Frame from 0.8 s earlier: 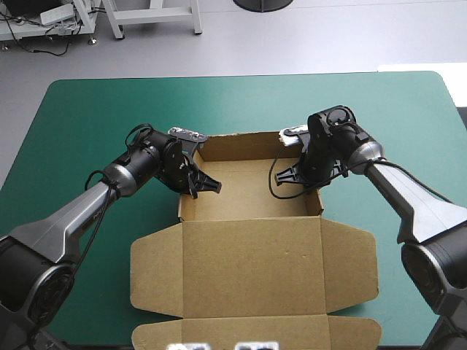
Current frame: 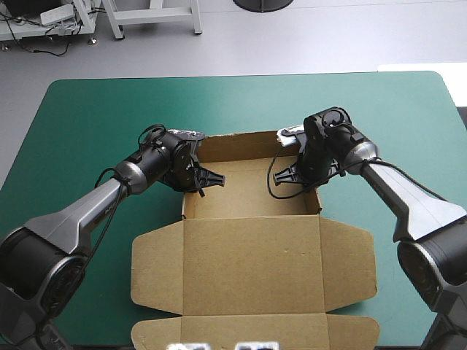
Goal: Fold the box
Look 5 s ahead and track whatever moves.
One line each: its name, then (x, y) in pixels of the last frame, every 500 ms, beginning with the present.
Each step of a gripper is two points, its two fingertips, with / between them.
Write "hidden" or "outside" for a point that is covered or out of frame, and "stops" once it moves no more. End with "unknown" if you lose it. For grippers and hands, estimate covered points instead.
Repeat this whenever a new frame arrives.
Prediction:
brown cardboard box: (254, 251) (255, 252) (255, 251) (255, 250) (255, 250) (255, 250) (270, 250) (322, 240) (375, 222) stops
left gripper: (192, 186)/(197, 187) (186, 186)/(206, 193) (167, 150)/(191, 152) (141, 141)/(169, 140) (102, 176)/(135, 178) (63, 212)/(101, 215) (53, 221)/(93, 224) (52, 220)/(91, 223) (48, 220)/(89, 223) stops
right gripper: (301, 183)/(306, 182) (296, 192)/(316, 183) (298, 182)/(322, 171) (298, 178)/(324, 165) (296, 182)/(321, 171) (295, 186)/(317, 176) (303, 180)/(314, 175) (353, 165)/(359, 163) (423, 156)/(429, 155) (422, 164)/(436, 163) (410, 168)/(442, 166)

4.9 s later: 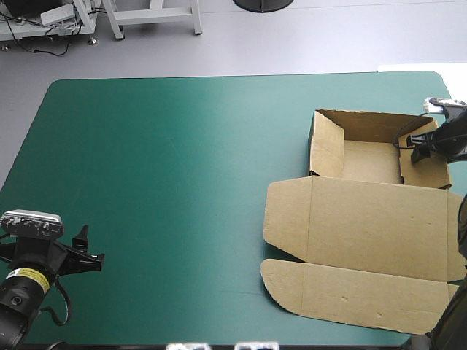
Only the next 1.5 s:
right gripper: (412, 162)/(444, 160) (405, 188)/(434, 184) (398, 215)/(424, 207) (393, 235)/(416, 225)

